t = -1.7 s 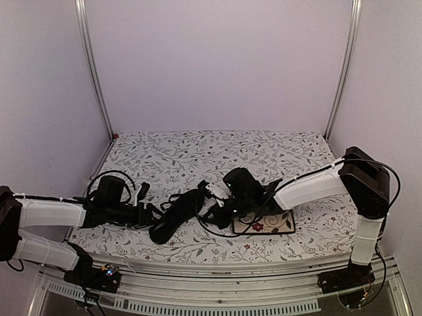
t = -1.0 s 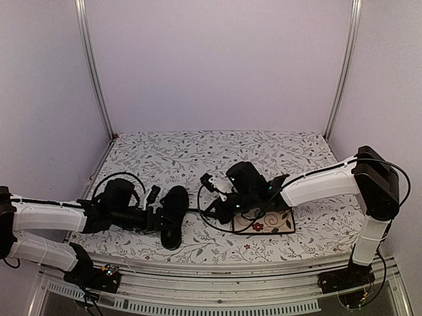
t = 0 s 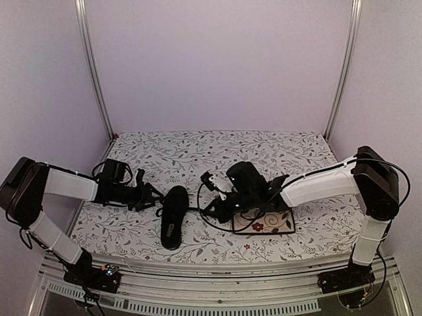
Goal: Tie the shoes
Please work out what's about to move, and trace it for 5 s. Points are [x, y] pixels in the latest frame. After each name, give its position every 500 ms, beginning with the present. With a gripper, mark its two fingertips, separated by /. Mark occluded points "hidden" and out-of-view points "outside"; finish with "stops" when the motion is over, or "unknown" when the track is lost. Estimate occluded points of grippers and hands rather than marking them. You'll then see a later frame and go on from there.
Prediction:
robot's left gripper: [155, 203]/[163, 197] [163, 200]/[163, 200] [146, 194]/[146, 194] [135, 201]/[135, 200] [140, 203]/[140, 203] [141, 202]/[141, 202] [141, 199]/[141, 198] [138, 199]/[138, 199] [127, 207]/[127, 206] [122, 218]/[129, 210] [144, 202]/[156, 199]
robot's right gripper: [204, 213]/[205, 212] [206, 211]/[206, 211] [243, 204]/[243, 204] [250, 205]/[254, 204] [197, 208]/[203, 201] [185, 220]/[188, 212] [198, 215]/[199, 215] [229, 209]/[229, 209] [235, 226]/[235, 226] [232, 229]/[232, 229] [227, 225]/[227, 224]

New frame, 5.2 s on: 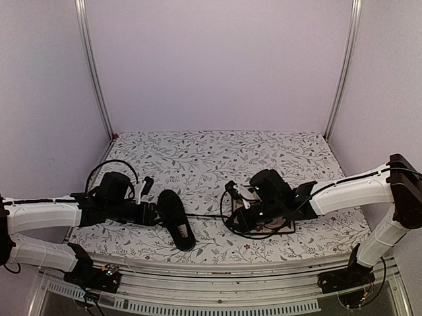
robot's left gripper: [157, 215]/[168, 216] [158, 225]/[167, 228] [158, 221]/[168, 224] [167, 219]/[168, 219] [172, 214]/[172, 215] [173, 212]/[173, 212] [173, 212]/[173, 212] [175, 209]/[175, 209] [174, 208]/[175, 208] stops
robot's right gripper: [226, 224]/[226, 224] [222, 223]/[222, 222] [221, 223]/[221, 223] [220, 223]/[220, 223] [207, 188]/[207, 188] [165, 182]/[168, 182] [188, 188]/[197, 184] [177, 221]/[186, 212] [168, 213]/[175, 207] [168, 217]/[175, 212] [170, 221]/[175, 219]

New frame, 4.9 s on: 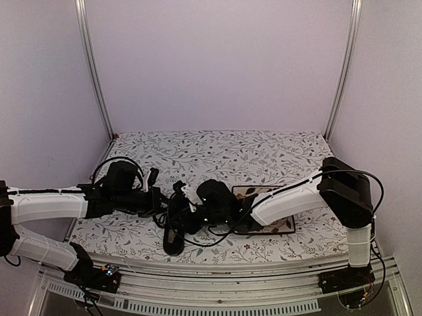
robot's left gripper: [174, 205]/[174, 205] [174, 205]/[174, 205] [171, 205]/[177, 201] [153, 204]/[162, 201] [156, 218]/[165, 217] [157, 217]/[166, 215] [163, 218]/[165, 218] [160, 212]/[160, 212] [164, 233]/[164, 233] [174, 227]/[176, 226] [155, 225]/[165, 223]
robot's right gripper: [171, 222]/[175, 219] [168, 220]/[173, 216] [169, 215]/[169, 215] [172, 212]/[172, 211] [172, 212]/[172, 212] [172, 214]/[172, 213] [172, 214]/[172, 214] [170, 211]/[171, 211] stops

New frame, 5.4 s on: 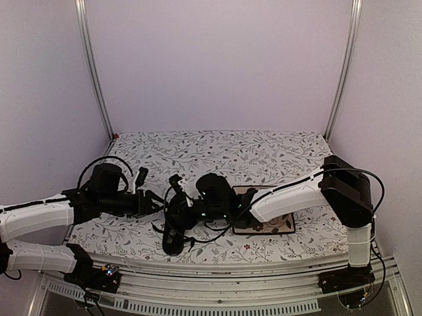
robot's left gripper: [159, 207]/[168, 204] [168, 203]/[174, 200] [171, 207]/[176, 204] [170, 210]/[174, 207] [173, 210]/[173, 210] [170, 212]/[170, 211] [168, 212]/[168, 212] [168, 212]/[168, 212] [167, 212]/[167, 212] [165, 222]/[165, 221] [151, 220]/[160, 216]
robot's right gripper: [167, 214]/[168, 214] [167, 214]/[167, 214] [167, 214]/[167, 214] [167, 216]/[168, 215] [167, 218]/[168, 218] [176, 222]/[185, 212] [171, 235]/[177, 226] [170, 239]/[174, 233] [177, 229]/[177, 229] [183, 215]/[183, 215] [181, 215]/[181, 214]

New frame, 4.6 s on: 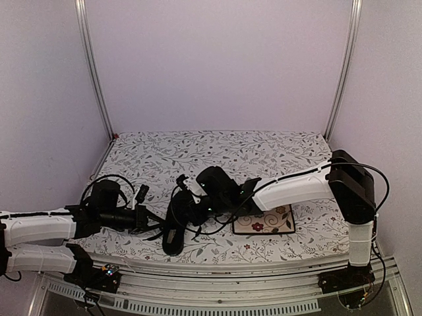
robot's left gripper: [164, 223]/[165, 223] [149, 217]/[159, 213] [160, 214]/[168, 211] [166, 213]/[170, 211] [168, 216]/[171, 214] [171, 214]/[171, 214] [170, 213]/[170, 213] [169, 214]/[169, 214] [169, 213]/[169, 213] [169, 216]/[169, 216] [163, 210]/[166, 209]
robot's right gripper: [182, 214]/[183, 214] [181, 215]/[181, 215] [182, 217]/[182, 217] [181, 217]/[181, 216] [181, 217]/[181, 216] [180, 218]/[180, 218] [177, 219]/[177, 218] [172, 216]/[172, 216] [171, 220]/[172, 220] [171, 218]/[171, 217] [171, 217]/[171, 217]

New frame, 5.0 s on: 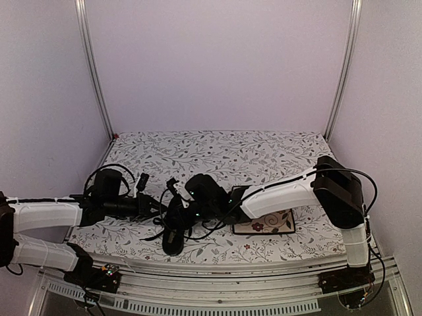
robot's left gripper: [163, 210]/[166, 209] [161, 217]/[166, 215] [165, 218]/[169, 215] [164, 216]/[168, 214] [167, 213]/[170, 211] [169, 215]/[172, 213] [165, 213]/[168, 210] [167, 217]/[170, 214] [168, 214]/[171, 212] [171, 217]/[173, 215] [173, 217]/[174, 217]

